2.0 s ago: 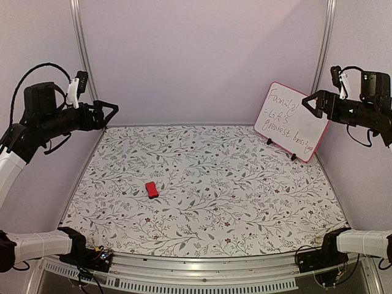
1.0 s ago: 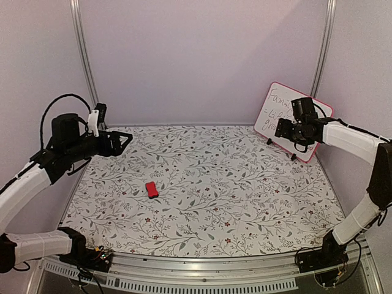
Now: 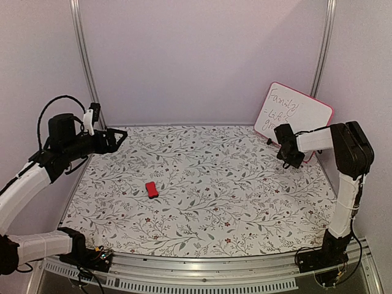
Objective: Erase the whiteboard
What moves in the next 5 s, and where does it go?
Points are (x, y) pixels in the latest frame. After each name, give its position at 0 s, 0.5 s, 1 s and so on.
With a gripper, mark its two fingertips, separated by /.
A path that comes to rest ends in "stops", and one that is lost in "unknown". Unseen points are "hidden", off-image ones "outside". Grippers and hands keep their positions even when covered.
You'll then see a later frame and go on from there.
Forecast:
pink-framed whiteboard: (292, 121) (292, 121) (292, 121) (292, 121) (292, 121) (292, 124) (277, 128) (257, 136) (248, 141) stops
robot's left gripper: (110, 134)/(127, 134) (110, 134)/(127, 134) (110, 134)/(127, 134) (110, 135)/(127, 134) (110, 135)/(127, 135) (109, 135)/(126, 134) (108, 136)/(125, 135) (106, 152)/(124, 144) (120, 173)/(140, 164) (126, 173)/(148, 166) (141, 179)/(164, 173)
robot's right gripper: (287, 155)/(299, 161) (288, 154)/(298, 160) (291, 154)/(300, 159) (293, 156)/(298, 160) (295, 157)/(297, 158) (295, 161)/(296, 162) (282, 168)/(284, 169) (266, 178)/(268, 179) (258, 185)/(261, 186) (243, 182)/(259, 188) (253, 137)/(279, 144)

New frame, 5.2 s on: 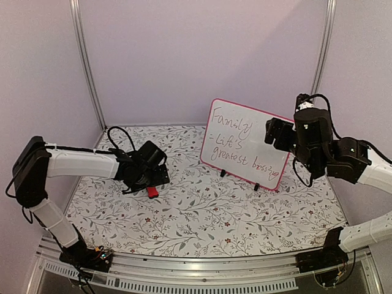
red eraser: (152, 190) (152, 190) (152, 190) (154, 190) (155, 190) (155, 190) (155, 190) (156, 189) (156, 189) (156, 189) (159, 178)
robot's left gripper: (142, 183)/(165, 177) (141, 191)/(163, 185) (143, 188)/(163, 184) (153, 182)/(172, 180) (148, 171)/(169, 173) (150, 177)/(170, 183) (149, 186)/(164, 190) (152, 185)/(162, 188) (152, 186)/(161, 189) (153, 188)/(159, 190) (154, 184)/(159, 185)
robot's right gripper: (267, 123)/(293, 130) (267, 121)/(294, 126) (272, 120)/(299, 126) (272, 119)/(299, 125) (263, 125)/(290, 129) (252, 127)/(278, 120) (245, 134)/(268, 121) (245, 136)/(268, 123) (247, 134)/(270, 121) (247, 134)/(270, 121) (256, 123)/(280, 115)

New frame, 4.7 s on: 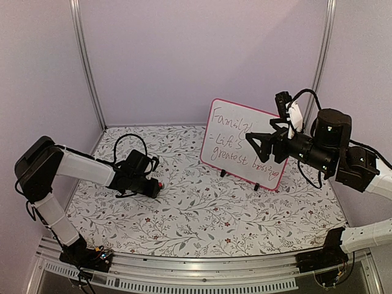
pink-framed whiteboard: (247, 143) (247, 143) (247, 143) (247, 143) (247, 143) (247, 143) (247, 143) (249, 144) (243, 150) (241, 154) (241, 154)
red eraser: (156, 189) (162, 169) (162, 159) (159, 150) (149, 148) (138, 150) (135, 150) (133, 150) (133, 149) (133, 149) (137, 143)
robot's left gripper: (153, 188)/(158, 189) (160, 169)/(165, 170) (160, 158)/(165, 160) (157, 149)/(163, 150) (147, 147)/(153, 148) (135, 149)/(140, 150) (133, 148)/(139, 149) (131, 148)/(137, 149) (131, 148)/(137, 150) (131, 148)/(137, 149) (135, 144)/(140, 145)
robot's right gripper: (247, 134)/(270, 121) (274, 111)/(298, 110) (281, 122)/(299, 123) (256, 171)/(277, 174) (246, 185)/(266, 191) (246, 187)/(261, 193) (254, 186)/(266, 191) (259, 186)/(261, 187) (253, 195)/(255, 196) (242, 201)/(255, 205) (203, 168)/(228, 172)

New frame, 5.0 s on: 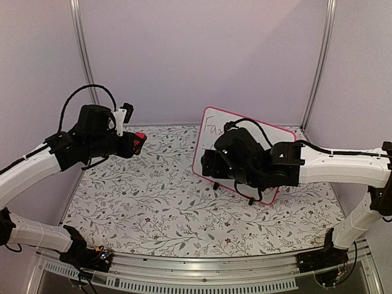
red eraser: (138, 142) (166, 126) (183, 125) (184, 131) (186, 131) (191, 123) (194, 120) (198, 124) (206, 122) (209, 120) (212, 123)
robot's left gripper: (136, 141)/(142, 142) (166, 125)/(171, 127) (183, 125)/(188, 128) (184, 130)/(189, 133) (185, 132)/(189, 134) (191, 123)/(195, 126) (193, 117)/(197, 120) (196, 123)/(200, 126) (205, 118)/(209, 120) (208, 117)/(212, 119) (211, 121)/(215, 123)
robot's right gripper: (204, 158)/(229, 161) (270, 107)/(293, 110) (287, 130)/(306, 133) (272, 148)/(285, 147) (275, 153)/(283, 154) (275, 139)/(286, 141) (276, 141)/(283, 140) (280, 141)/(280, 141) (280, 142)/(281, 142) (282, 143)/(282, 143) (283, 144)/(283, 144)

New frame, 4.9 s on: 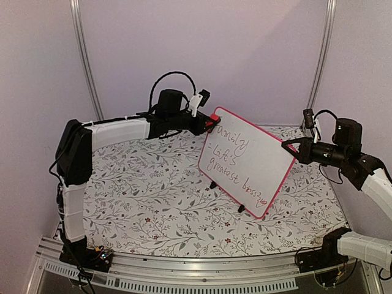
red eraser: (212, 123) (212, 126) (210, 138) (214, 126) (215, 125) (216, 123) (216, 124) (216, 129) (218, 124) (220, 124) (218, 134)
robot's left gripper: (211, 121)/(215, 123) (211, 124)/(215, 126) (210, 136)/(214, 138) (213, 126)/(216, 128) (215, 119)/(219, 121) (212, 131)/(216, 133) (217, 118)/(221, 120) (217, 123)/(220, 125) (217, 123)/(221, 125) (221, 120)/(225, 122) (217, 134)/(221, 136)

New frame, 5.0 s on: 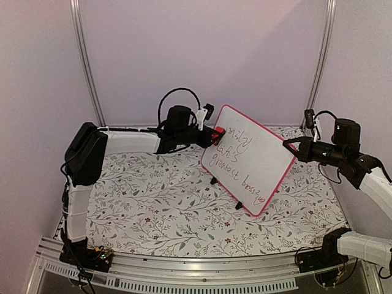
red eraser: (217, 135) (218, 137) (220, 134) (221, 135) (221, 135) (223, 129) (221, 139) (226, 124) (226, 127) (226, 131) (223, 142)
robot's left gripper: (217, 134)/(221, 135) (220, 126)/(223, 127) (217, 138)/(221, 139) (220, 134)/(224, 135) (220, 137)/(223, 139) (223, 128)/(226, 130) (220, 139)/(224, 140) (224, 125)/(228, 127) (221, 140)/(225, 141) (226, 129)/(229, 131) (223, 140)/(227, 141)

